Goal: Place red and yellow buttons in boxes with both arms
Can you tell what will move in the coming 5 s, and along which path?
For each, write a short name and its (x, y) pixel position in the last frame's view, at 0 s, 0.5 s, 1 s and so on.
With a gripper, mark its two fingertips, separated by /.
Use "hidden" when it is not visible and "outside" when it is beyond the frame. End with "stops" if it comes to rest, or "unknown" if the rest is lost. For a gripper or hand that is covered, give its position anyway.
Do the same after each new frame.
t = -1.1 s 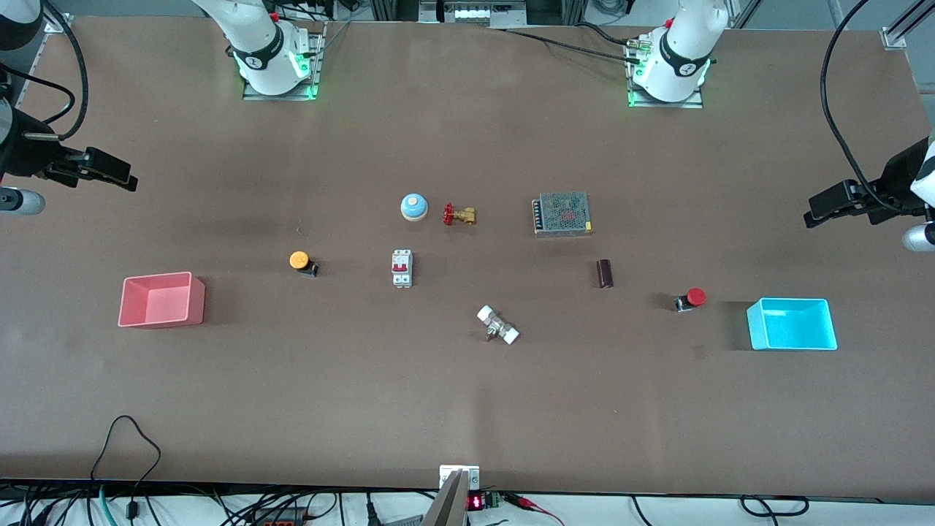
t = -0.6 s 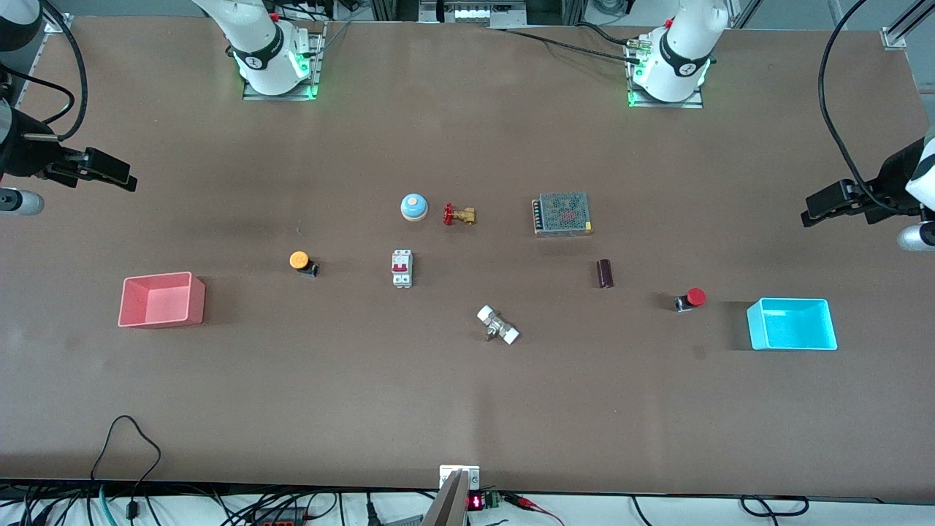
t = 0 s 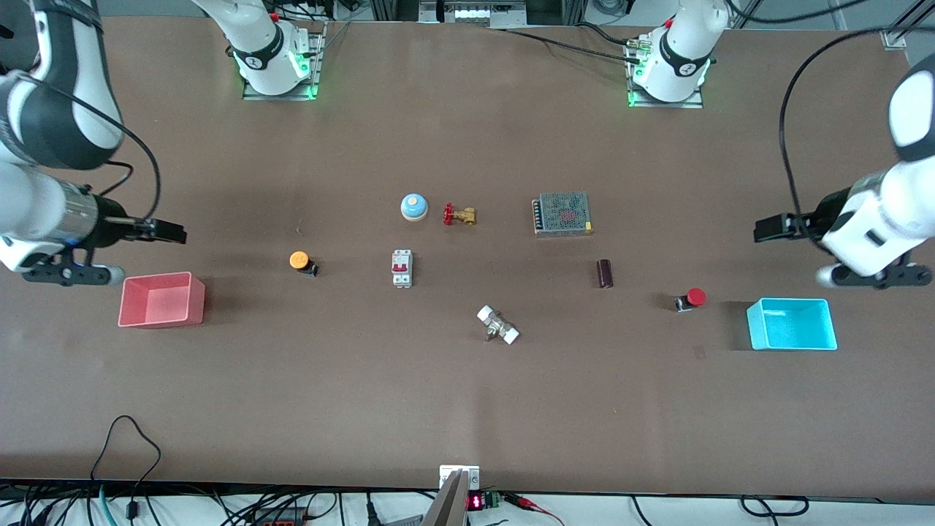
yellow push button: (302, 263) (302, 263) (302, 263) (302, 263) (302, 263) (302, 263) (302, 263) (297, 263) (234, 264) (153, 279) (151, 299)
red push button: (691, 300) (691, 300) (691, 300) (691, 300) (691, 300) (691, 300) (691, 300) (742, 288) (808, 289) (807, 306) (795, 313)
robot's left gripper: (756, 237)/(808, 236) (697, 291)/(740, 291) (678, 295)/(717, 294) (669, 297)/(705, 295) (665, 298)/(701, 297) (671, 298)/(704, 297) (679, 297)/(695, 296) (725, 284)/(743, 283) (803, 284)/(822, 286) (794, 307)/(812, 309) (783, 311)/(800, 313)
robot's right gripper: (135, 235)/(182, 238) (201, 260)/(245, 258) (231, 262)/(273, 262) (268, 267)/(307, 269) (279, 272)/(317, 274) (284, 270)/(321, 270) (289, 270)/(318, 271) (298, 271)/(314, 271) (221, 271)/(241, 270) (133, 288)/(153, 286) (139, 311)/(157, 308)

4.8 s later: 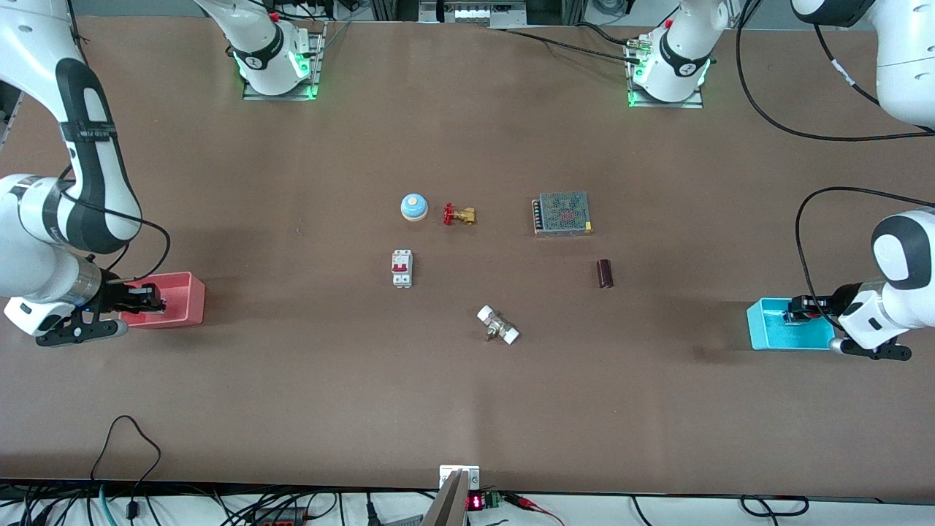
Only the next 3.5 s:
robot's left gripper: (790, 308)/(807, 310) (781, 315)/(798, 317) (781, 319)/(798, 321) (776, 321)/(809, 325) (812, 323)/(859, 329) (799, 267)/(855, 273) (798, 216)/(856, 216) (810, 209)/(867, 207)
robot's right gripper: (139, 310)/(158, 306) (146, 308)/(163, 305) (152, 307)/(170, 304) (149, 308)/(176, 304) (126, 313)/(168, 306) (74, 265)/(128, 256) (59, 188)/(119, 180) (65, 188)/(124, 181)

